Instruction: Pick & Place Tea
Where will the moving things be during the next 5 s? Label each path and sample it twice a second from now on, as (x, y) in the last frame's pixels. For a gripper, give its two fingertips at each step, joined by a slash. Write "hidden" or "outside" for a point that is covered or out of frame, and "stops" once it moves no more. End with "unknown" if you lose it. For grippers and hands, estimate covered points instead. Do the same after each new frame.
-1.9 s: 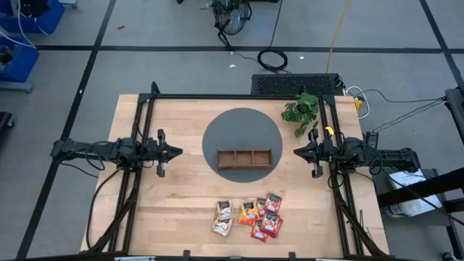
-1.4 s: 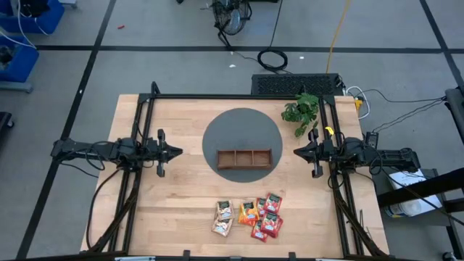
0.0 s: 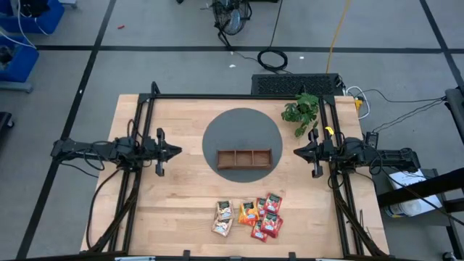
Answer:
robot's left gripper: (184, 149)/(184, 151) (185, 152)/(185, 153) (187, 152)/(187, 153) (189, 158)/(189, 160) (196, 168)/(196, 169) (222, 187)/(222, 187) (240, 215)/(240, 215) (255, 235)/(255, 236) (261, 236)/(261, 236) (265, 230)/(265, 230) (266, 225)/(266, 226)
robot's right gripper: (292, 153)/(292, 153) (291, 154)/(291, 154) (291, 156)/(291, 156) (284, 195)/(284, 195) (280, 217)/(280, 214) (279, 218)/(279, 210) (279, 220)/(280, 212) stops

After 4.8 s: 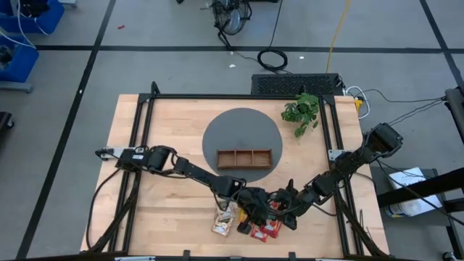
red tea packet: (270, 223) (272, 224) (273, 224) (274, 224) (275, 225) (281, 227) (286, 230) (287, 230) (288, 230) stops
robot's left gripper: (266, 225)/(266, 225) (260, 238)/(259, 238) (265, 230)/(264, 231) (267, 227)/(266, 227) (269, 222)/(269, 223) (273, 219)/(272, 220) (268, 230)/(267, 230) (266, 236)/(266, 236) (270, 225)/(270, 226) (271, 221)/(270, 221) (274, 218)/(273, 220)

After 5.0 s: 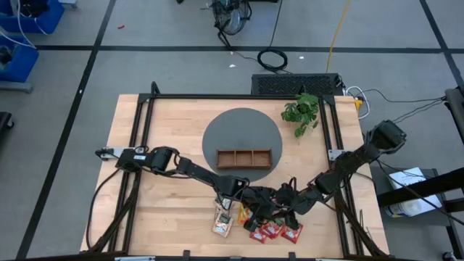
red tea packet: hidden hidden hidden (275, 197) (274, 190) (274, 183) (274, 179) hidden hidden hidden hidden
robot's left gripper: (274, 218)/(273, 220) (271, 206)/(271, 206) (271, 205)/(271, 205) (271, 204)/(271, 204) (272, 203)/(270, 206) (234, 202)/(234, 203) (216, 180)/(216, 181) (216, 178)/(216, 180) (216, 179)/(216, 180) (216, 179)/(216, 180) (217, 175)/(217, 176)
robot's right gripper: (272, 216)/(272, 210) (277, 197)/(279, 191) (278, 196)/(280, 190) (280, 199)/(281, 195) (280, 193)/(280, 193) (280, 188)/(280, 188) (266, 158)/(266, 158) (260, 148)/(260, 148) (264, 148)/(264, 148) (262, 150)/(262, 150) (260, 152)/(260, 152)

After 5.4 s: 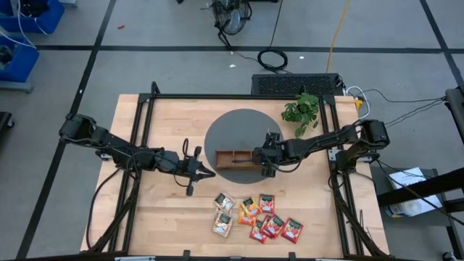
robot's left gripper: (217, 175)/(217, 176) (217, 176)/(217, 176) (216, 177)/(216, 178) (213, 194)/(213, 194) (225, 204)/(224, 204) stops
robot's right gripper: (262, 153)/(262, 153) (260, 153)/(261, 147) (250, 165)/(251, 159) (249, 195)/(249, 195) (249, 202)/(248, 201) (246, 208)/(242, 200) (247, 204)/(241, 195) (246, 206)/(240, 197) (246, 206)/(240, 197) (245, 207)/(239, 199) (248, 209)/(242, 201)

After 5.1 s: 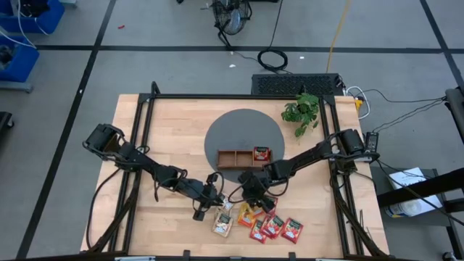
red tea packet: (269, 205) hidden hidden hidden hidden hidden hidden hidden hidden hidden (245, 197)
orange tea packet: (254, 207) (256, 206) (257, 205) (257, 203) (256, 202) (254, 201) (253, 202) (253, 203) (251, 208) (247, 214) (245, 218)
robot's left gripper: (224, 204)/(223, 206) (230, 207)/(229, 209) (248, 211)/(247, 213) (250, 195)/(251, 201) (246, 190)/(248, 200) (244, 187)/(246, 197) (243, 185)/(245, 194) (245, 190)/(247, 200) (245, 195)/(246, 203) (244, 200)/(244, 201) (245, 193)/(245, 193)
robot's right gripper: (248, 207)/(242, 199) (250, 210)/(245, 201) (255, 218)/(255, 217) (260, 211)/(260, 211) (259, 214)/(259, 214) (254, 205)/(254, 205) (259, 203)/(259, 203) (258, 202)/(258, 202) (257, 202)/(257, 202) (257, 201)/(257, 201) (257, 209)/(257, 206)

